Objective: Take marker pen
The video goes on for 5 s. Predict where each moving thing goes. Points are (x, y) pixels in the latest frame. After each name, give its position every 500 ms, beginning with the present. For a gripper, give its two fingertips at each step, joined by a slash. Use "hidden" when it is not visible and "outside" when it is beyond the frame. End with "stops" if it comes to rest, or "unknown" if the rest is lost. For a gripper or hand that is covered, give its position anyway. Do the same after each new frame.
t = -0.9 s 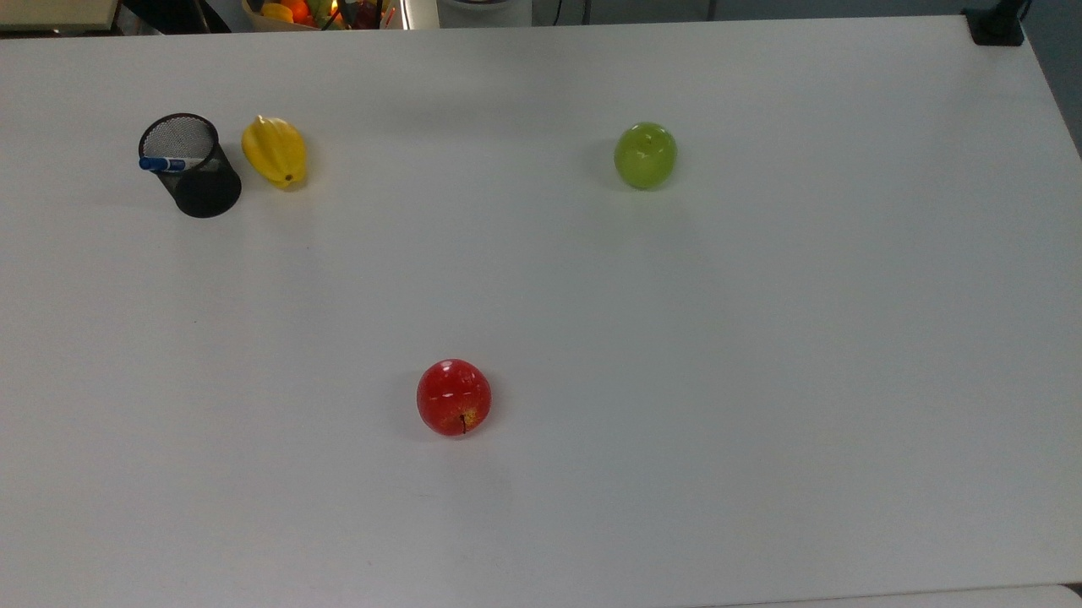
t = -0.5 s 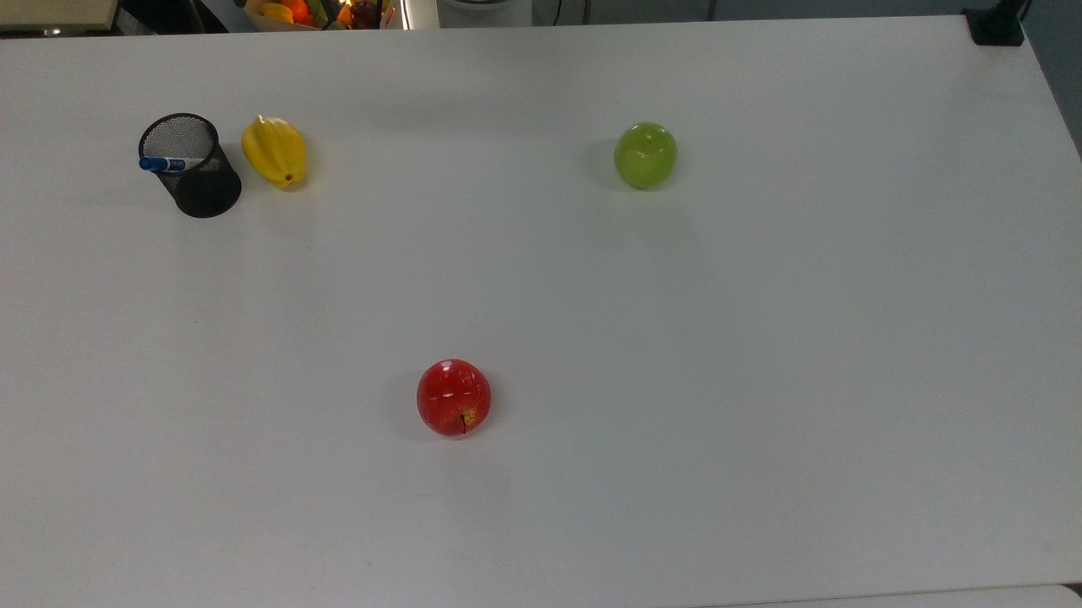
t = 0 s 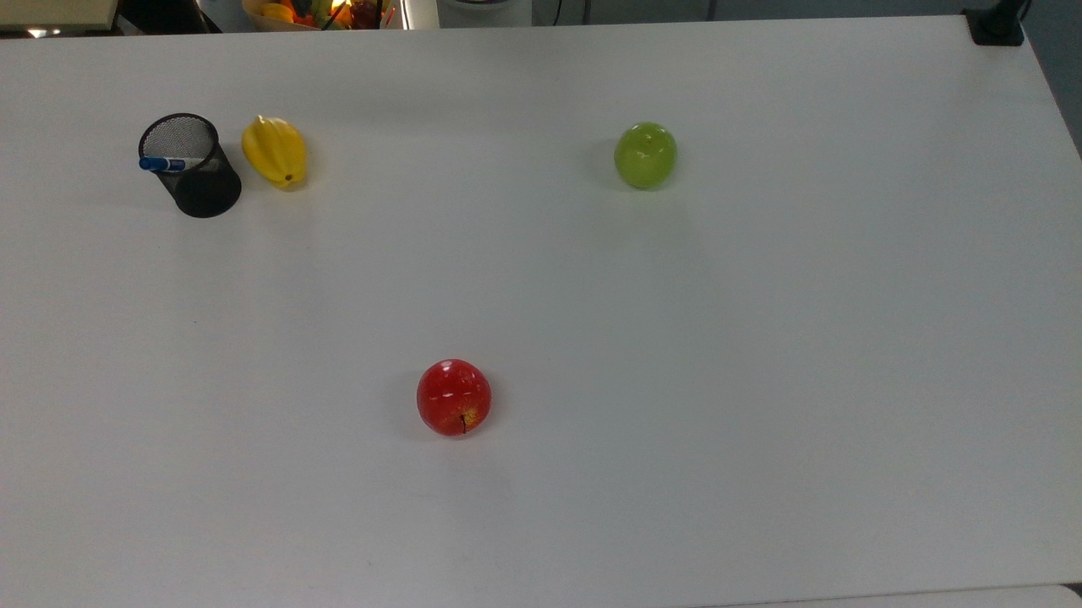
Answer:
blue and white marker pen: (179, 165) (179, 165) (179, 165) (179, 165) (178, 167) (178, 169) (180, 170) (181, 171) (178, 173) (171, 175) (151, 151)
gripper: outside/(301, 14) outside/(228, 21) (65, 58)/(133, 92) (91, 95)/(146, 125) (110, 136)/(149, 158) (114, 142)/(147, 160) (124, 149)/(156, 167) (133, 155)/(165, 174) (141, 165)/(160, 176) (139, 173)/(149, 179) (100, 156)/(111, 162)

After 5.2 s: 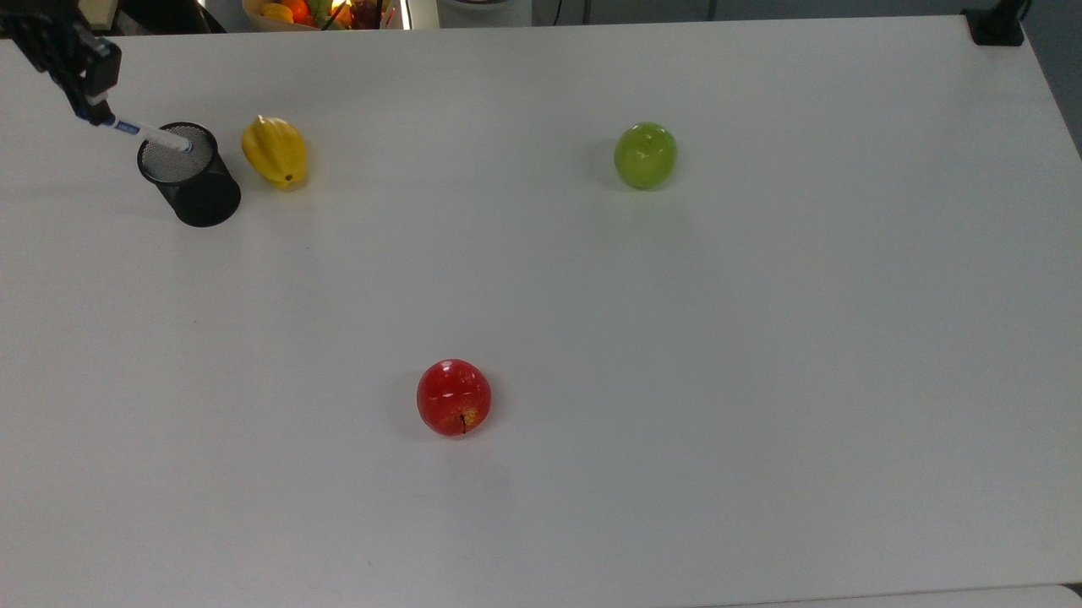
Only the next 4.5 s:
blue and white marker pen: (137, 130) (256, 49) (405, 47) (457, 77) (466, 135) (488, 190) (504, 223) stops
gripper: (90, 117)/(101, 123) (213, 37)/(226, 40) (407, 62)/(421, 64) (446, 107)/(459, 110) (450, 179)/(463, 182) (466, 218)/(486, 224) (443, 237)/(500, 256) (374, 190)/(452, 216) (318, 74)/(403, 96) outside/(397, 19)

